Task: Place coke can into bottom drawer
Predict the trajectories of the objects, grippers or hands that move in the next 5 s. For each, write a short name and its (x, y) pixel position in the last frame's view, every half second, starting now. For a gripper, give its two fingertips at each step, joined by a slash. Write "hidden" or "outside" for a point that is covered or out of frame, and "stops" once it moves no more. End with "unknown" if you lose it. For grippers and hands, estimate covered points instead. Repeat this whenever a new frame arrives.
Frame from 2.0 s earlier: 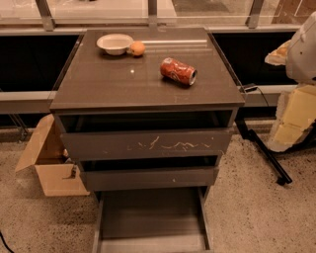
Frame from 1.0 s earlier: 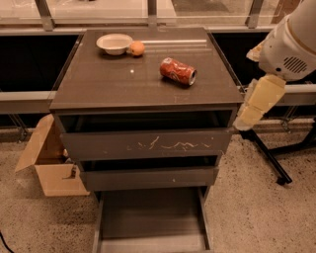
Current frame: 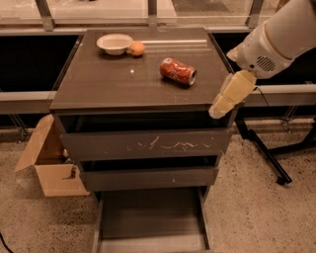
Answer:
red coke can: (178, 71) (178, 71) (178, 71) (178, 71) (178, 71) (177, 71) (174, 70) (170, 63) (171, 59) (170, 68) (165, 92)
robot gripper with yellow fingers: (213, 115)/(228, 55) (198, 98)/(216, 50) (184, 89)/(206, 50) (177, 85)/(202, 51) (172, 83)/(195, 52) (168, 81)/(187, 56) (168, 78)/(177, 63) (166, 72)/(174, 54) (167, 70)/(176, 49) (167, 79)/(174, 57) (163, 105)/(167, 81)

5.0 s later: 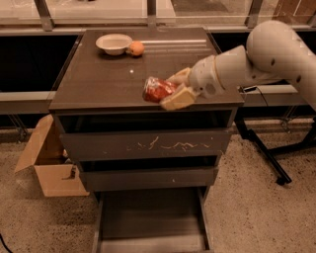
red coke can: (165, 92) (162, 121) (159, 130) (158, 154) (157, 179) (156, 193) (156, 199) (159, 209) (162, 215) (164, 219) (164, 220)
robot gripper with yellow fingers: (163, 105)/(167, 81) (160, 133)/(164, 108) (157, 141)/(161, 117) (157, 166)/(160, 142) (156, 190)/(159, 168) (154, 203)/(156, 183) (154, 209)/(157, 189) (157, 218)/(161, 199) (160, 224)/(164, 206) (162, 228)/(166, 211) (162, 229)/(167, 213)

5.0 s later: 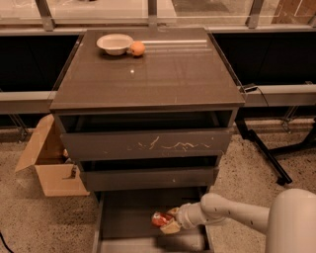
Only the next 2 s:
red coke can: (164, 220) (166, 222) (168, 223) (171, 223) (173, 222)
robot gripper with yellow fingers: (162, 229)/(167, 213) (163, 231)/(169, 215) (166, 233)/(174, 213) (169, 235)/(180, 209) (171, 238)/(186, 205)

